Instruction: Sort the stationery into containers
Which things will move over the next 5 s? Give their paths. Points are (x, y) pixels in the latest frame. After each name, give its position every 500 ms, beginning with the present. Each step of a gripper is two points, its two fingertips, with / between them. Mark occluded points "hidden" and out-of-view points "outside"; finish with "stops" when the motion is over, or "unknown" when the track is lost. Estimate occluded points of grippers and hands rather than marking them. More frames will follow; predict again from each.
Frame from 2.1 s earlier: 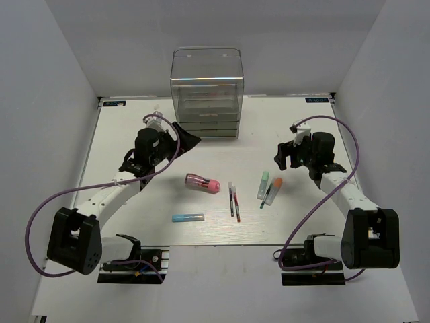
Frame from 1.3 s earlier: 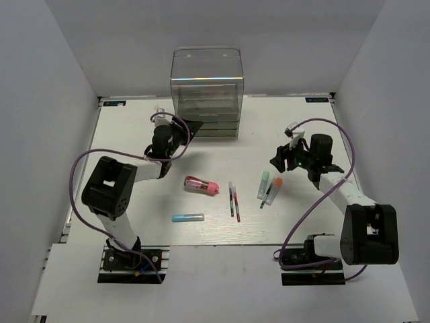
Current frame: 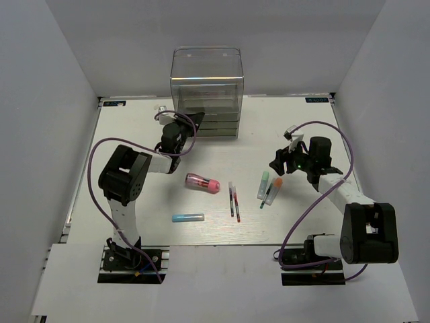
pink-capped tube: (202, 182) (202, 185) (202, 184) (202, 182) (202, 185) (202, 184) (202, 184) (202, 185) (201, 186) (203, 180) (210, 149)
robot's right gripper: (270, 163)/(281, 156) (269, 164)/(281, 157) (269, 165)/(280, 157) (266, 167)/(276, 158) (251, 176)/(256, 161) (230, 180)/(233, 164) (217, 188)/(222, 170) (209, 189)/(214, 171) (209, 194)/(211, 181) (209, 188)/(211, 178) (219, 158)/(225, 148)

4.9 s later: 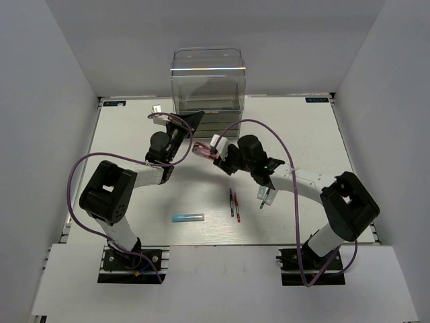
pink-capped tube: (208, 153) (221, 129) (221, 116) (221, 108) (220, 108) (219, 108) (218, 107) (218, 106) (223, 102) (226, 100) (218, 105)
robot's right gripper: (216, 163)/(221, 153) (231, 140)/(237, 131) (232, 125)/(238, 116) (232, 118)/(236, 110) (232, 116)/(234, 108) (232, 113)/(232, 105) (232, 110)/(230, 103) (231, 108)/(229, 101) (231, 109)/(228, 98) (228, 121)/(228, 121) (230, 149)/(232, 139)

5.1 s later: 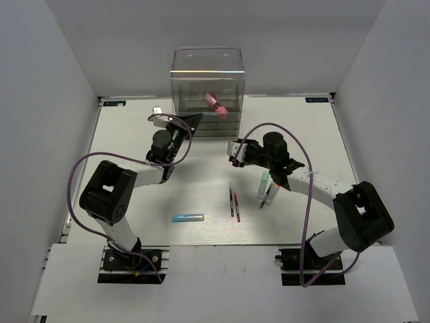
robot's left gripper: (200, 114)/(201, 113) (195, 135)/(199, 128) (201, 130)/(202, 126) (205, 126)/(205, 124) (208, 129)/(209, 126) (209, 122)/(210, 119) (209, 122)/(210, 119) (208, 129)/(210, 124) (208, 123)/(210, 119) (209, 123)/(209, 122) (208, 127)/(209, 126)
robot's right gripper: (231, 152)/(233, 141) (237, 165)/(244, 154) (247, 160)/(250, 158) (253, 162)/(255, 160) (255, 162)/(257, 160) (255, 163)/(258, 161) (256, 163)/(259, 161) (256, 163)/(259, 161) (256, 163)/(259, 161) stops

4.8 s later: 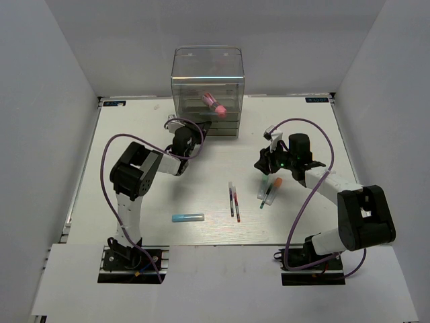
green highlighter: (263, 185) (263, 185) (263, 185) (263, 185) (263, 185) (263, 185) (262, 186) (251, 168) (224, 131) (216, 132) (214, 134)
robot's left gripper: (209, 123)/(209, 122) (208, 136)/(209, 135) (208, 144)/(211, 137) (198, 154)/(206, 145) (176, 182)/(186, 166) (169, 190)/(177, 171) (166, 204)/(174, 183) (171, 214)/(178, 192) (174, 220)/(183, 198) (176, 225)/(184, 204) (177, 228)/(185, 208)
robot's right gripper: (255, 165)/(261, 159) (254, 167)/(262, 161) (255, 168)/(263, 162) (262, 172)/(270, 167) (263, 173)/(271, 170) (259, 179)/(268, 177) (254, 181)/(260, 179) (249, 175)/(253, 172) (217, 132)/(218, 127) (208, 132)/(208, 126) (208, 129)/(207, 124)

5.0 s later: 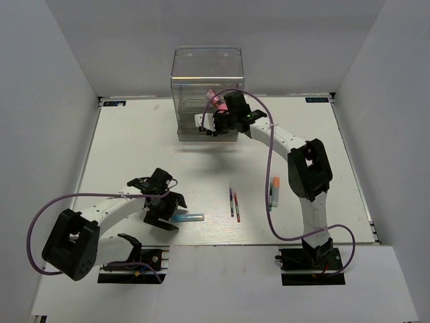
blue highlighter: (188, 218) (189, 219) (193, 208) (206, 160) (208, 127) (207, 125) (207, 122) stops
robot's left gripper: (177, 228)/(185, 209) (179, 229)/(184, 216) (187, 207)/(190, 201) (196, 152)/(197, 146) (202, 125)/(203, 119) (202, 125)/(204, 118) (201, 127)/(205, 112) (194, 143)/(200, 123) (180, 166)/(185, 147) (180, 167)/(185, 148) (178, 172)/(182, 153)
robot's right gripper: (208, 130)/(207, 124) (217, 146)/(218, 131) (250, 146)/(250, 146) (264, 165)/(266, 164) (264, 178)/(271, 173) (264, 184)/(273, 176) (265, 187)/(276, 180) (272, 183)/(282, 178) (274, 184)/(282, 181) (274, 188)/(282, 185) (274, 184)/(279, 183)

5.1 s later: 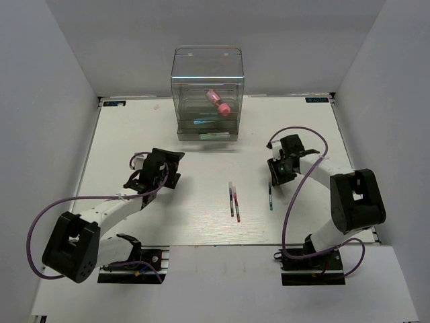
green highlighter: (214, 136) (214, 136) (214, 136) (214, 136) (214, 136) (215, 132) (215, 125) (216, 123) stops
blue highlighter: (208, 120) (208, 120) (208, 120) (208, 120) (208, 120) (208, 115) (208, 109) stops
orange highlighter: (280, 188) (257, 149) (225, 131) (218, 128) (213, 126) (213, 121) (213, 114) stops
robot's left gripper: (179, 173)/(183, 154) (184, 176)/(188, 156) (187, 174)/(191, 155) (191, 169)/(195, 151) (200, 155)/(202, 142) (202, 145)/(205, 133) (206, 138)/(209, 126) (207, 138)/(209, 127) (207, 130)/(208, 127) (207, 128)/(207, 128) (207, 131)/(208, 131)
robot's right gripper: (273, 184)/(278, 182) (247, 142)/(249, 137) (214, 132)/(214, 126) (211, 133)/(210, 123) (221, 125)/(221, 125) (242, 148)/(242, 148) (249, 149)/(249, 149) (253, 150)/(253, 150) (254, 153)/(254, 153) (255, 155)/(255, 155) (255, 157)/(255, 156)

